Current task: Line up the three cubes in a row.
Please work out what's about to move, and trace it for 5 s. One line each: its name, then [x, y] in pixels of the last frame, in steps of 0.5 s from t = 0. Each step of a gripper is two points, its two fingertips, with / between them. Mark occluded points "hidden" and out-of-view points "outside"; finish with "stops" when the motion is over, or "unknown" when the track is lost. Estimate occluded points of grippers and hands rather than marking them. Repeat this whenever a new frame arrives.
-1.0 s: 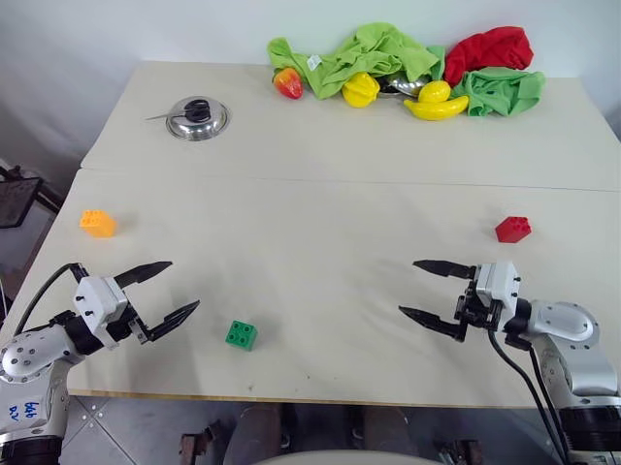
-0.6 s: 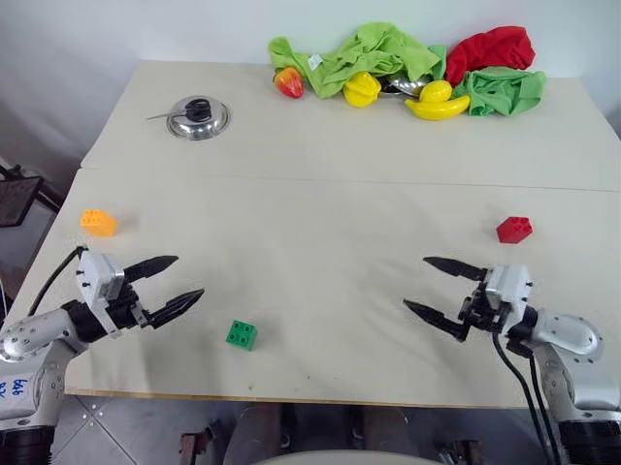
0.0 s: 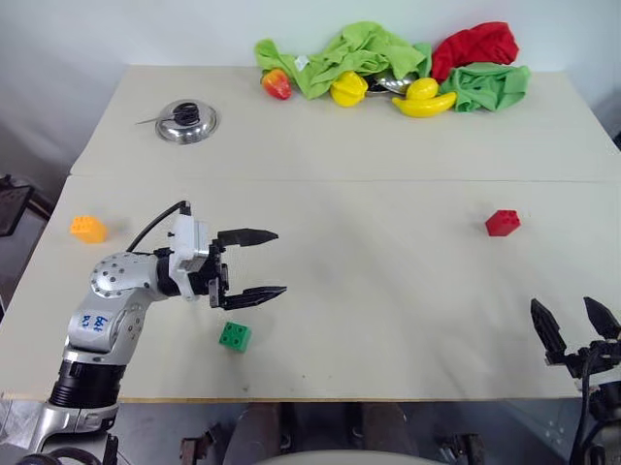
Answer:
red cube: [503, 223] [505, 223] [500, 223] [420, 266] [401, 262] [400, 262] [400, 263] [400, 263] [400, 263] [408, 264] [408, 264]
green cube: [235, 336] [236, 336] [235, 337] [234, 336] [236, 336] [236, 336] [236, 337] [236, 337] [238, 333] [328, 256] [352, 258]
orange cube: [88, 229] [89, 228] [87, 229] [86, 229] [89, 227] [88, 228] [89, 227] [88, 229] [87, 229] [101, 222] [101, 221]
left gripper: [278, 236]/[287, 288] [286, 232]/[297, 284] [282, 237]/[296, 288] [271, 238]/[285, 289] [260, 237]/[276, 287] [174, 266]/[197, 305] [166, 297]/[181, 337] [214, 305]/[216, 346] [252, 317]/[246, 347] [334, 243]/[338, 271] [355, 246]/[359, 270]
right gripper: [585, 296]/[534, 298] [548, 217]/[502, 216] [511, 219]/[487, 225] [423, 252]/[420, 278] [402, 247]/[401, 276] [418, 249]/[422, 300] [410, 288]/[418, 347] [422, 298]/[427, 357] [434, 307]/[435, 366] [455, 309]/[449, 366] [506, 278]/[476, 322]

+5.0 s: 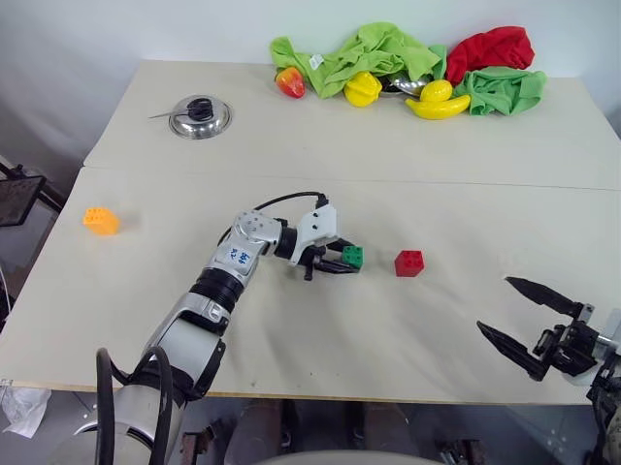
orange cube: [101, 221] [100, 222] [98, 222] [101, 220] [88, 226] [87, 215] [154, 221] [243, 238] [279, 253] [284, 254] [288, 254]
left gripper: [355, 246]/[359, 270] [241, 267]/[263, 281] [126, 288]/[168, 291] [36, 300]/[92, 294] [66, 231]/[120, 225] [76, 226]/[101, 222] [143, 224]/[161, 232] [233, 232]/[242, 252] [273, 244]/[275, 265] [266, 232]/[266, 269] [216, 253]/[224, 296]
right gripper: [506, 278]/[476, 322] [466, 270]/[445, 319] [427, 262]/[413, 315] [399, 252]/[389, 308] [438, 263]/[419, 307] [439, 260]/[414, 303] [441, 263]/[417, 307] [456, 274]/[432, 319] [469, 282]/[442, 328] [475, 282]/[449, 329] [484, 262]/[461, 313]

